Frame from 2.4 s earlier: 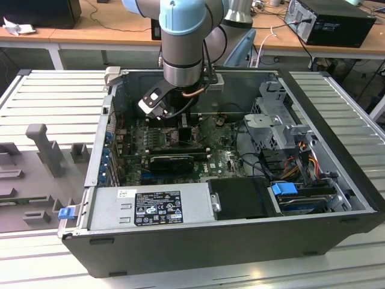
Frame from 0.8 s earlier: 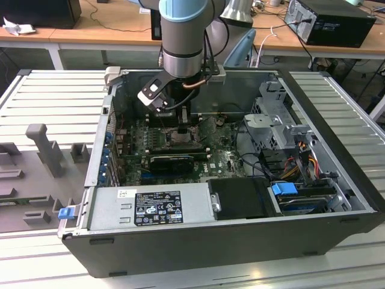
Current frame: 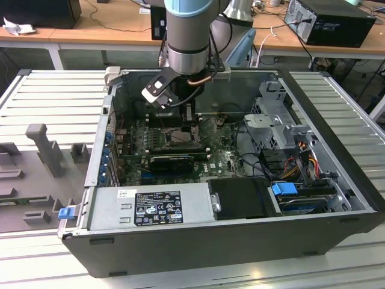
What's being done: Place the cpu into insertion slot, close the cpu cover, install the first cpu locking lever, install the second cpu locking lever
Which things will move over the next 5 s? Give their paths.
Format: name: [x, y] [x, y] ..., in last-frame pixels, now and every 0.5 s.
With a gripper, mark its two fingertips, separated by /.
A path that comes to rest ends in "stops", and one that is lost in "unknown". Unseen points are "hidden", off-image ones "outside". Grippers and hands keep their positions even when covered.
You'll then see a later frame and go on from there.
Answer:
gripper: [186, 132]/[186, 131] [187, 130]/[187, 129] [188, 122]/[188, 122] [195, 121]/[195, 120] [201, 121]/[201, 120] [205, 120]/[205, 120] [208, 120]/[208, 120] [210, 121]/[210, 121] [215, 122]/[215, 122] [218, 122]/[218, 122] [223, 123]/[223, 122]

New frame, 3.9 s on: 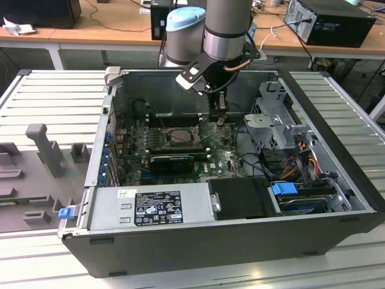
metal CPU socket cover: [207, 128] [207, 128] [207, 128] [207, 128] [206, 128] [206, 128] [205, 127] [204, 127] [204, 127] [201, 127] [199, 126]
gripper: [214, 122]/[214, 122] [217, 122]/[217, 122] [223, 122]/[222, 122] [223, 125]/[223, 125] [220, 126]/[220, 125] [219, 126]/[219, 125] [217, 126]/[217, 125] [216, 126]/[216, 125] [216, 126]/[216, 125] [213, 126]/[213, 126] [209, 126]/[209, 126]

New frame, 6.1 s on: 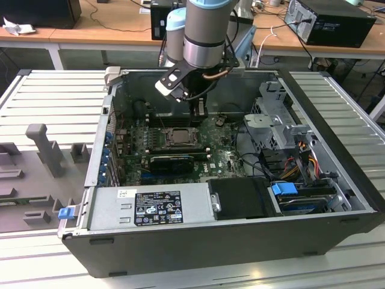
gripper: [194, 127]/[194, 127] [191, 131]/[191, 131] [185, 131]/[185, 131] [183, 131]/[183, 131] stops

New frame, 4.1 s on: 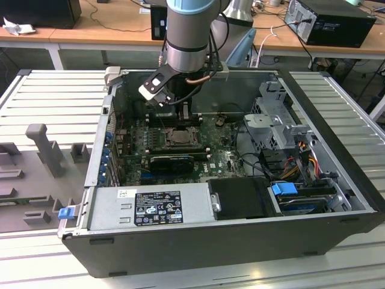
gripper: [181, 130]/[181, 130] [181, 130]/[181, 130] [181, 129]/[181, 129] [181, 129]/[181, 128] [181, 127]/[181, 127] [181, 126]/[181, 126] [181, 124]/[181, 124] [181, 121]/[181, 121] [181, 119]/[181, 119] [181, 116]/[181, 116] [181, 116]/[181, 116]

